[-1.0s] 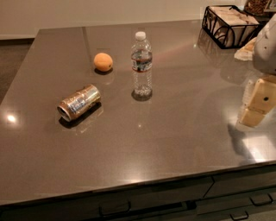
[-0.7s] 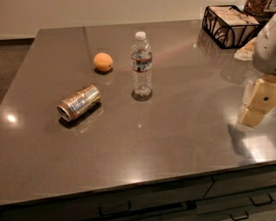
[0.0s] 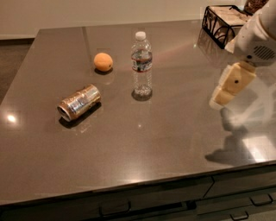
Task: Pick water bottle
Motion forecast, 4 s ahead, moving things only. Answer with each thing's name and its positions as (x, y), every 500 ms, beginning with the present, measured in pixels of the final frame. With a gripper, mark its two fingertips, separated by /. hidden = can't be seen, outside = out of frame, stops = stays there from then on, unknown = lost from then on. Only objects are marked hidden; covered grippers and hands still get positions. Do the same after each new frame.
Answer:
clear plastic water bottle: (142, 66) (142, 66) (142, 66) (142, 66) (142, 66) (142, 66) (142, 66) (142, 63) (143, 54)
robot gripper: (214, 106)/(226, 48) (191, 89)/(213, 43) (168, 73)/(200, 37) (155, 70)/(185, 34) (144, 70)/(174, 34) (135, 70)/(163, 34) (130, 70)/(153, 38) (132, 62)/(144, 43) (134, 54)/(143, 37)

